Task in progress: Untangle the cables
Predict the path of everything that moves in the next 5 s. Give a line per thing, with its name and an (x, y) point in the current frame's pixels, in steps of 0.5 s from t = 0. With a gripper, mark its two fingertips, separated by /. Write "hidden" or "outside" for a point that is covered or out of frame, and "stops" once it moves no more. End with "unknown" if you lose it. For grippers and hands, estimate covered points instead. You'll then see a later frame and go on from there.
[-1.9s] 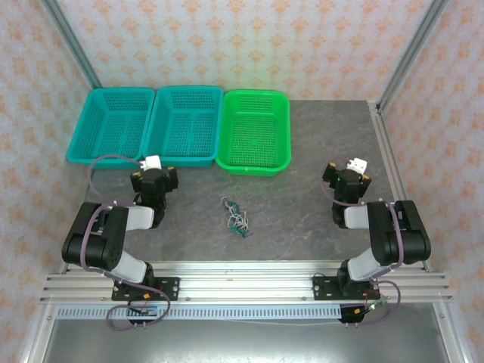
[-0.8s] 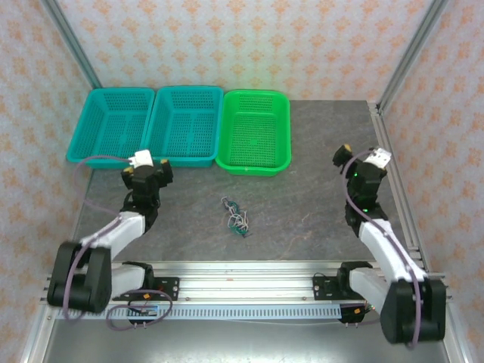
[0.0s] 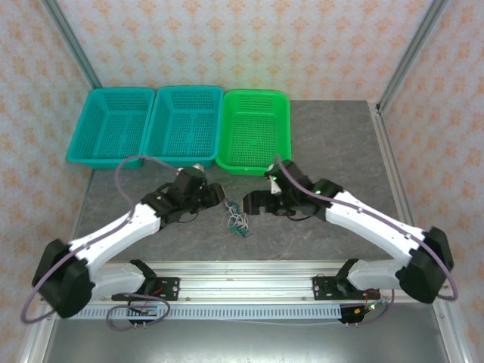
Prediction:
white cable: (235, 214) (235, 214) (235, 214) (238, 214) (249, 212) (262, 209) (250, 209) (247, 207) (245, 204) (247, 208) (248, 210)
white cable: (237, 219) (237, 219) (237, 219) (242, 219) (252, 217) (262, 214) (252, 214) (249, 214) (251, 209) (251, 214) (251, 216)
white cable: (239, 220) (239, 220) (239, 220) (243, 219) (252, 218) (262, 216) (252, 216) (249, 216) (253, 210) (253, 215) (252, 218)
green and blue cable bundle: (237, 219) (237, 219) (237, 219) (242, 220) (252, 218) (262, 216) (251, 217) (249, 219) (253, 210) (254, 216) (254, 220)
robot's left gripper: (208, 197)/(221, 192) (219, 195)/(232, 191) (222, 196)/(224, 195) (221, 189)/(222, 189) (208, 182)/(208, 182) (204, 190)/(211, 187) (238, 188)/(246, 190) (244, 190)/(244, 190) (235, 183)/(235, 183) (242, 189)/(242, 189) (243, 194)/(243, 194)
robot's right gripper: (247, 206)/(271, 207) (236, 212)/(261, 213) (240, 212)/(265, 213) (233, 213)/(258, 210) (240, 216)/(245, 216) (255, 217)/(259, 217) (242, 219)/(245, 219) (238, 223)/(241, 222) (246, 215)/(249, 216) (245, 202)/(253, 202) (250, 210)/(261, 202)

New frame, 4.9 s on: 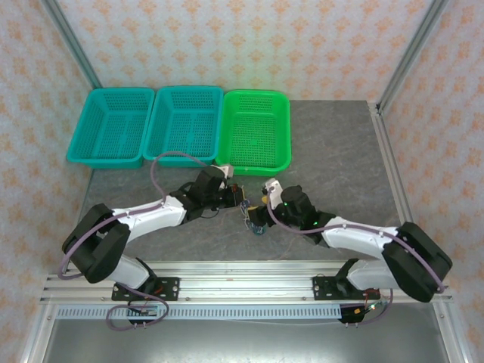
white cable: (248, 209) (247, 211) (251, 211) (261, 210) (259, 211) (256, 209) (256, 213) (256, 216) (258, 218) (271, 206) (281, 204)
white cable: (251, 216) (250, 217) (255, 218) (266, 218) (260, 215) (258, 214) (258, 217) (259, 221) (260, 222) (278, 212) (321, 213)
white cable: (253, 218) (252, 219) (256, 219) (267, 219) (262, 216) (259, 216) (259, 219) (260, 222) (262, 224) (279, 213) (323, 215)
green and blue cable bundle: (254, 219) (253, 220) (258, 221) (268, 222) (262, 219) (260, 219) (259, 222) (261, 225) (262, 227) (279, 217) (324, 216)
robot's left gripper: (243, 194)/(243, 194) (243, 194)/(243, 194) (217, 197)/(217, 197) (219, 202)/(223, 201) (236, 198)/(248, 191) (246, 189)/(247, 189) (250, 193)/(250, 193) (248, 198)/(248, 198) (249, 199)/(249, 199) (233, 199)/(233, 199) (214, 199)/(214, 199)
robot's right gripper: (249, 209)/(263, 200) (240, 205)/(245, 202) (250, 198)/(250, 198) (262, 200)/(262, 200) (257, 197)/(257, 197) (254, 195)/(256, 196) (258, 199)/(266, 201) (251, 199)/(256, 199) (254, 203)/(254, 203) (294, 195)/(294, 195) (343, 199)/(343, 199)

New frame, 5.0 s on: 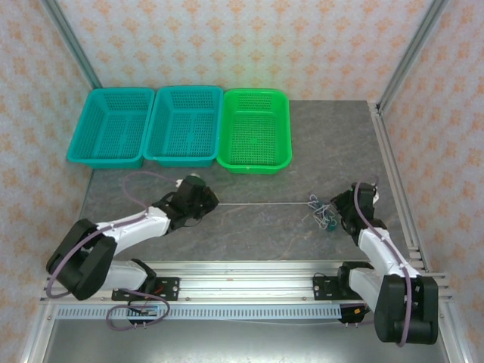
white cable: (281, 204) (263, 205) (256, 223) (256, 223) (250, 209) (263, 222) (267, 216) (271, 212) (276, 212) (272, 212) (271, 209)
white cable: (321, 213) (326, 209) (309, 219) (306, 218) (320, 204) (306, 186) (298, 179) (292, 174) (293, 174) (294, 172) (296, 170)
white cable: (323, 215) (327, 209) (313, 221) (311, 219) (325, 203) (311, 184) (303, 176) (298, 170) (299, 171) stops
green and blue cable bundle: (324, 216) (323, 206) (309, 219) (307, 219) (324, 207) (309, 187) (302, 180) (297, 175) stops
robot's left gripper: (215, 199)/(215, 199) (187, 202)/(187, 202) (187, 216)/(188, 215) (188, 213)/(188, 213) (168, 210)/(168, 210) (186, 208)/(196, 204) (261, 196)/(273, 201) (286, 199)/(298, 201) (277, 193)/(294, 198) (287, 193)/(304, 192) (287, 185)/(301, 183)
robot's right gripper: (342, 198)/(342, 198) (346, 195)/(346, 195) (312, 204)/(325, 212) (316, 214)/(326, 226) (342, 204)/(342, 204) (323, 178)/(323, 178) (307, 161)/(308, 161) (308, 165)/(308, 165) (310, 165)/(310, 165) (311, 165)/(311, 165) (316, 169)/(316, 169)

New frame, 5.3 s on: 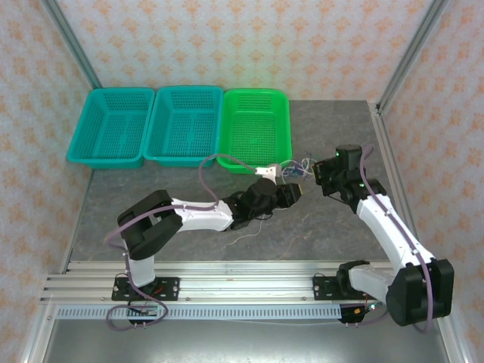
white cable: (269, 206) (262, 206) (231, 203) (227, 178) (248, 101) (249, 116) (250, 132) stops
white cable: (296, 169) (304, 178) (325, 189) (315, 199) (304, 206) (294, 201) (284, 197) (279, 191) stops
white cable: (303, 168) (312, 177) (331, 187) (323, 198) (312, 204) (301, 199) (290, 194) (283, 189) (278, 185) (280, 185) (283, 187)
green and blue cable bundle: (300, 170) (307, 181) (329, 190) (321, 201) (309, 208) (298, 202) (287, 197) (280, 193) (274, 190) (277, 190) (280, 191)
robot's left gripper: (292, 189)/(299, 187) (278, 188)/(278, 188) (217, 171)/(217, 171) (218, 150)/(219, 150) (247, 66)/(248, 66) (245, 108)/(261, 105) (246, 157)/(259, 157) (254, 193)/(264, 192) (264, 188)/(264, 188) (261, 189)/(262, 189) (257, 190)/(264, 190)
robot's right gripper: (315, 170)/(315, 170) (326, 176)/(326, 176) (360, 188)/(360, 189) (331, 205)/(332, 206) (328, 205)/(328, 205) (319, 200)/(319, 200) (300, 184)/(300, 184) (286, 178)/(286, 178) (282, 175)/(283, 175) (299, 179)/(300, 180) (303, 182)/(303, 182)

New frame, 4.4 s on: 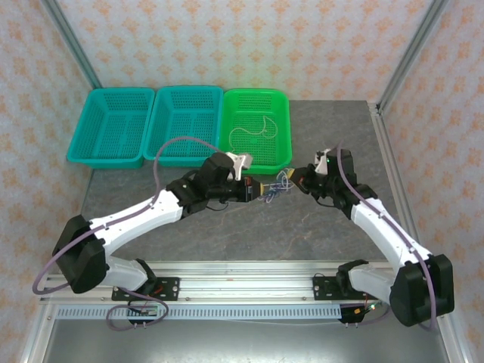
white cable: (275, 187) (276, 189) (277, 191) (276, 191) (244, 191) (234, 178) (248, 149) (256, 145) (257, 150) stops
white cable: (280, 185) (283, 186) (285, 188) (301, 191) (315, 197) (308, 205) (302, 205) (291, 202) (279, 205) (274, 207) (274, 206)
green and blue cable bundle: (277, 190) (280, 191) (282, 192) (300, 192) (313, 198) (305, 206) (300, 205) (290, 204) (277, 207) stops
robot's left gripper: (262, 188)/(262, 188) (259, 189)/(262, 189) (257, 194)/(266, 194) (254, 191)/(254, 191) (218, 184)/(218, 184) (225, 184)/(225, 184) (246, 113)/(246, 112) (238, 133)/(257, 130) (261, 179)/(278, 184) (268, 196)/(276, 196) (276, 192)/(276, 192)
robot's right gripper: (291, 176)/(291, 177) (305, 183)/(305, 183) (293, 181)/(293, 181) (316, 185)/(317, 186) (352, 196)/(352, 196) (320, 204)/(320, 205) (316, 201)/(316, 201) (308, 195)/(308, 196) (286, 191)/(287, 191) stops

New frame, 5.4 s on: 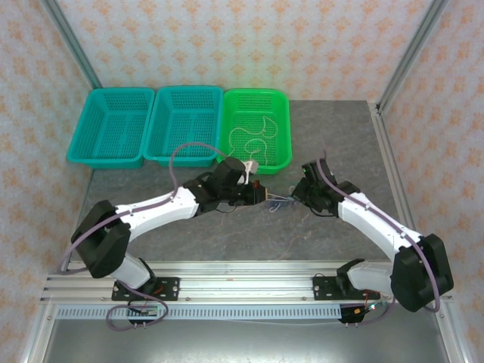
white cable: (279, 200) (280, 198) (316, 194) (276, 210) (264, 213) (254, 205) (231, 203) (221, 193) (238, 160) (260, 122) (257, 128)
green and blue cable bundle: (283, 202) (305, 207) (328, 211) (291, 211) (278, 207) (275, 208) (296, 213) (305, 216) (296, 214) (289, 210) (277, 217)
robot's left gripper: (266, 194)/(266, 194) (247, 190)/(247, 190) (202, 177)/(202, 177) (240, 195)/(250, 196) (246, 211)/(258, 217) (247, 201)/(247, 201) (229, 200)/(229, 200) (209, 196)/(209, 196) (225, 141)/(225, 141) (245, 120)/(254, 120) (220, 131)/(235, 129)
robot's right gripper: (302, 194)/(302, 194) (328, 201)/(328, 202) (352, 209)/(352, 209) (304, 197)/(304, 197) (286, 192)/(286, 192) (284, 194)/(284, 194) (307, 201)/(309, 202) (327, 207)/(329, 208) (307, 199)/(308, 200) (306, 196)/(307, 197) (293, 198)/(294, 198)

